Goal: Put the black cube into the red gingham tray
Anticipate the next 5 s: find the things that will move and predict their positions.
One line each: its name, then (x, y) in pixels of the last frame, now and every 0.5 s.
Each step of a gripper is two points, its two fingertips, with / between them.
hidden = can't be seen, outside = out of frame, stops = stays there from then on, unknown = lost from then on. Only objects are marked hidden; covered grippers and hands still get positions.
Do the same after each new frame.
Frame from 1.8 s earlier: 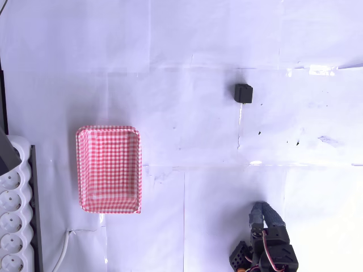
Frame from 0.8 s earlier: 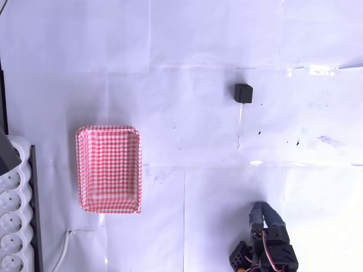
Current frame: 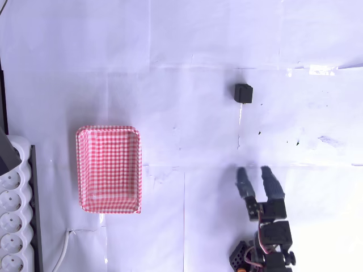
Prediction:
black cube: (243, 94) (243, 94) (243, 94) (243, 94) (243, 94) (243, 94) (243, 94) (244, 93) (246, 93) (217, 119) (153, 166)
robot gripper: (241, 168)/(265, 167) (226, 154)/(265, 146) (214, 137)/(262, 122) (210, 123)/(261, 103) (210, 112)/(261, 92) (211, 101)/(262, 83) (214, 94)/(262, 79) (222, 85)/(257, 80) (232, 83)/(253, 82) (203, 116)/(222, 113) (142, 166)/(161, 156)

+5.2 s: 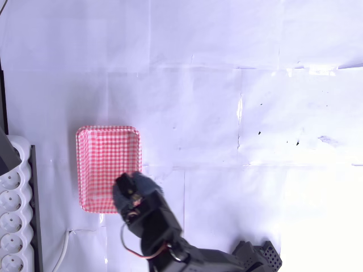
black cube: (126, 185) (112, 172) (108, 172) stops
robot gripper: (116, 185)/(136, 173) (106, 175)/(121, 163) (92, 188)/(114, 167) (128, 193)/(150, 174) (241, 188)/(251, 184) (261, 192)/(268, 193) (259, 200)/(265, 200) (258, 203)/(264, 203) stops

